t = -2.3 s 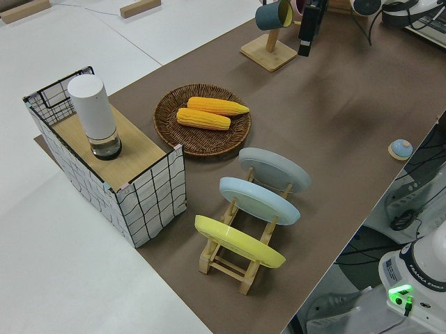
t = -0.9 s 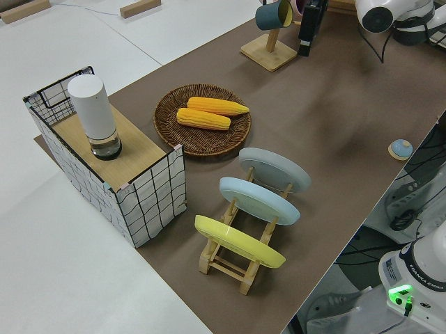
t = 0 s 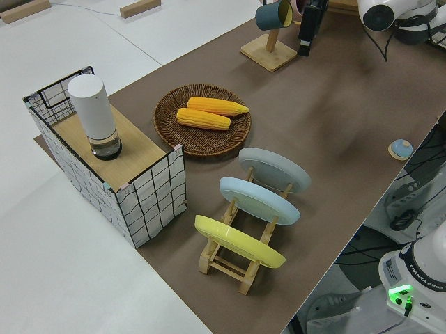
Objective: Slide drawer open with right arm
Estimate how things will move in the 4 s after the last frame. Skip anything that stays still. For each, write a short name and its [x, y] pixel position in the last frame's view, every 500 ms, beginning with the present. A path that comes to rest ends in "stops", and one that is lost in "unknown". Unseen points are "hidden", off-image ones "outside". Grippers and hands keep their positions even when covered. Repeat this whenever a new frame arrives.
wooden drawer: [354, 2] [356, 3] [359, 3] [361, 3] stops

